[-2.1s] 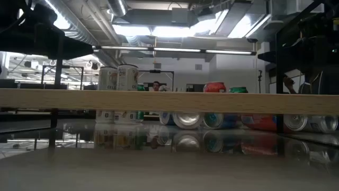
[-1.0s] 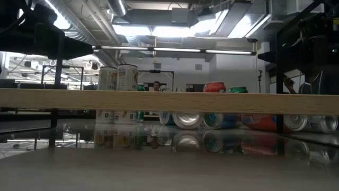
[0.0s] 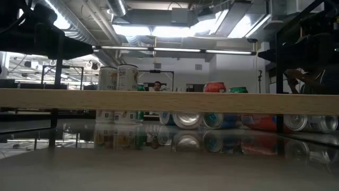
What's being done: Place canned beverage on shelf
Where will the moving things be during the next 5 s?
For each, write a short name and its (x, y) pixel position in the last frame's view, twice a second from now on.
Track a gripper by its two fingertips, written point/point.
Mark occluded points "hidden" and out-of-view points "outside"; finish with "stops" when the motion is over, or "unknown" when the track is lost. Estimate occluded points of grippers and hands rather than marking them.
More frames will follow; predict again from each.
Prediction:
left gripper: (92, 47)/(94, 51) (92, 44)/(94, 51) (91, 38)/(94, 48) (90, 32)/(95, 46) stops
right gripper: (257, 54)/(258, 56) (266, 43)/(258, 53) (265, 25)/(259, 40) (255, 25)/(252, 37) (235, 61)/(234, 59) (232, 80)/(226, 78) (238, 91)/(228, 88) (241, 100)/(231, 96) (240, 101)/(234, 97) (239, 102)/(236, 98) (237, 99)/(236, 96)

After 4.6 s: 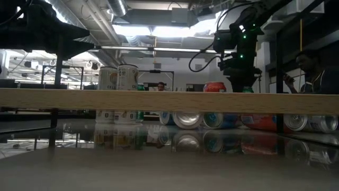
right gripper: (238, 102)/(236, 98) (237, 99)/(236, 96) (235, 95)/(235, 93) (243, 88)/(235, 87) (252, 90)/(236, 89) (255, 97)/(239, 96) (253, 100)/(239, 99) (250, 101)/(240, 99) (248, 101)/(243, 98) (244, 101)/(244, 98) (241, 100)/(244, 97)

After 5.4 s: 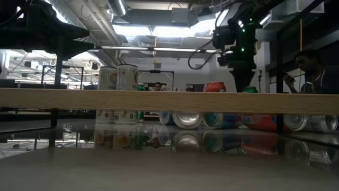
green Sprite can: (248, 107) (248, 107) (248, 107) (248, 107) (248, 107) (245, 102) (241, 78) (237, 46) (244, 10) (278, 0) (312, 2)
right gripper: (239, 95)/(243, 93) (254, 84)/(243, 84) (253, 94)/(242, 92) (255, 102)/(244, 99) (256, 104)/(245, 101) (253, 99)/(242, 95) (251, 75)/(237, 72) (248, 41)/(230, 39) (254, 6)/(229, 5) outside outside

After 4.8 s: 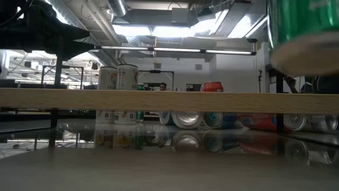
green Sprite can: (311, 0) (314, 4) (315, 8) (313, 10) (313, 13) (314, 16) stops
left gripper: (90, 33)/(95, 46) (90, 33)/(95, 46) (90, 33)/(95, 46) (90, 33)/(95, 46) (90, 33)/(95, 46) (90, 31)/(95, 45) (90, 20)/(93, 39) (97, 7)/(97, 27) (126, 22)/(133, 22) (136, 55)/(152, 48) (132, 72)/(150, 71)
right gripper: outside outside (338, 5)/(273, 15) (338, 8)/(272, 22) (338, 11)/(269, 26) (338, 13)/(265, 30) outside outside outside (254, 25)/(246, 29) (253, 29)/(245, 32)

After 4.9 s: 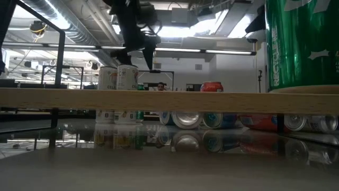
green Sprite can: (135, 103) (135, 103) (135, 103) (135, 103) (135, 103) (137, 103) (142, 103) (146, 103) stops
left gripper: (133, 72)/(151, 71) (128, 76)/(148, 75) (125, 81)/(146, 80) (123, 87)/(148, 86) (124, 92)/(147, 91) (127, 99)/(147, 97) (134, 99)/(149, 97) (145, 99)/(148, 96) (148, 99)/(145, 96) (144, 98)/(150, 98) (139, 98)/(154, 99)
right gripper: (253, 28)/(245, 31) (251, 35)/(244, 35) (250, 40)/(242, 38) (250, 41)/(242, 40) (250, 41)/(242, 40) (250, 41)/(242, 40) (251, 42)/(243, 40) (251, 42)/(243, 40) (250, 42)/(243, 40) (249, 43)/(244, 41) (248, 44)/(245, 42)

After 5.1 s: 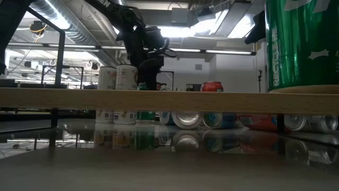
left gripper: (138, 98)/(155, 99) (136, 97)/(156, 99) (135, 97)/(159, 98) (136, 97)/(159, 97) (137, 98)/(156, 98) (143, 97)/(154, 97) (154, 97)/(150, 94) (154, 96)/(152, 94) (147, 96)/(155, 98) (143, 96)/(160, 99) (143, 94)/(162, 97)

